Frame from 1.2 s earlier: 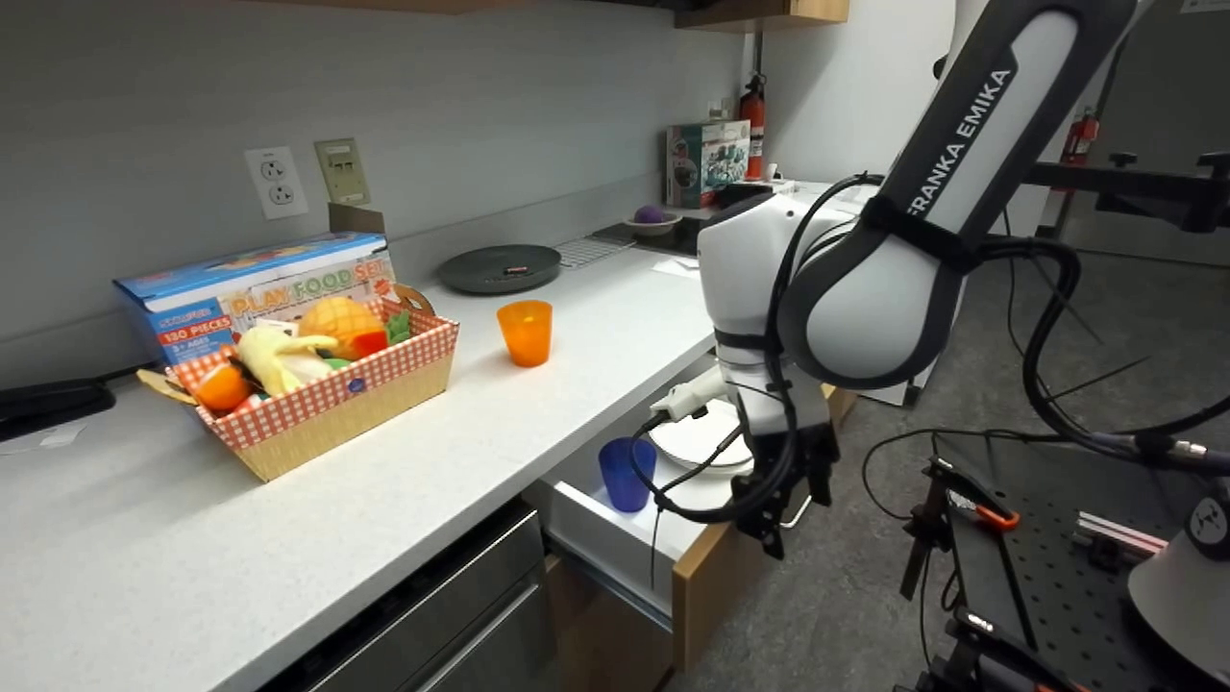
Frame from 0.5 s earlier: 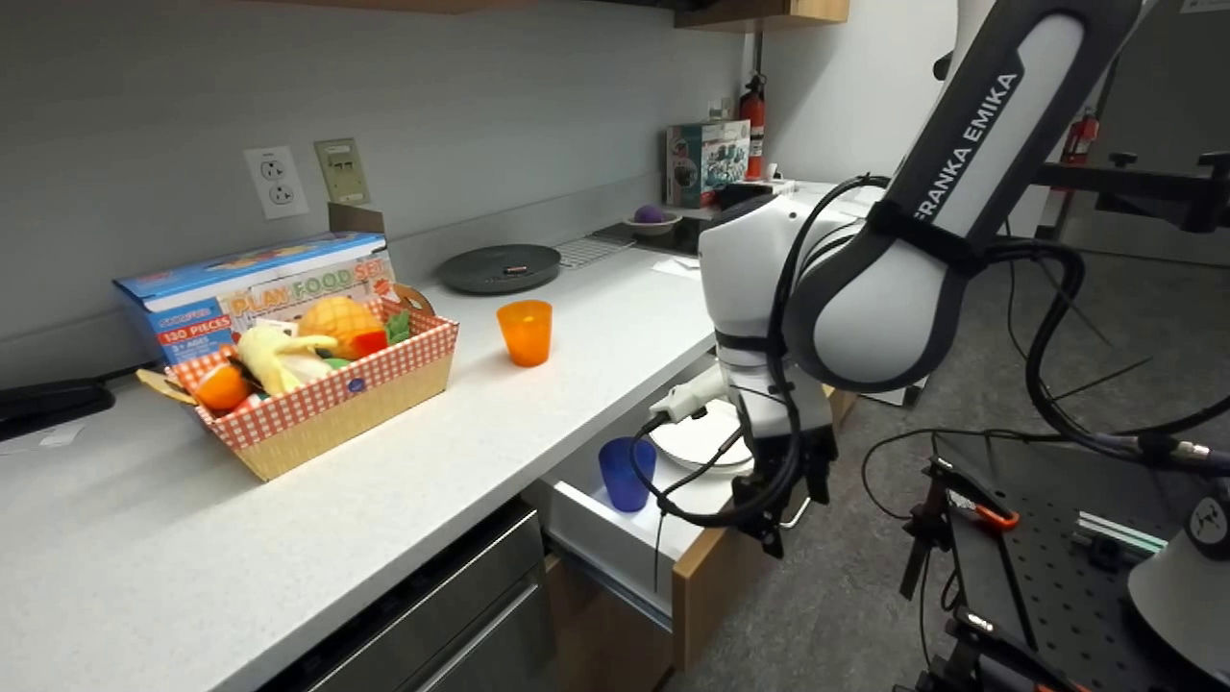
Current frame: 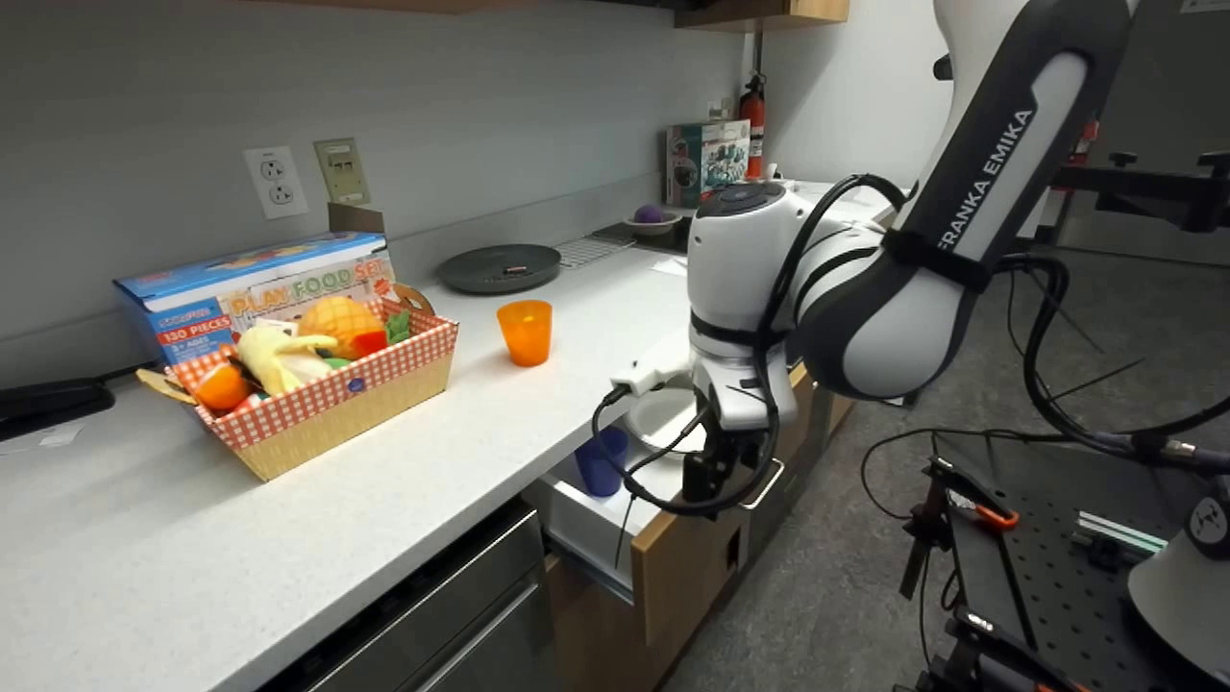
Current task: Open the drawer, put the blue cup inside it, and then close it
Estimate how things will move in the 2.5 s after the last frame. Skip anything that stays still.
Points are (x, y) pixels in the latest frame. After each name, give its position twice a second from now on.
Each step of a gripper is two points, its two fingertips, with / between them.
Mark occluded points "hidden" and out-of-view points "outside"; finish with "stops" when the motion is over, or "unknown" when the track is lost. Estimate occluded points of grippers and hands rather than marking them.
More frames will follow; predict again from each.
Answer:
wood-front drawer: (657, 488) (651, 468) (644, 448) stops
gripper: (708, 512)/(745, 465) (644, 475)/(686, 435) (604, 446)/(651, 414) (623, 456)/(669, 421) (677, 470)/(725, 429) (701, 467)/(755, 428)

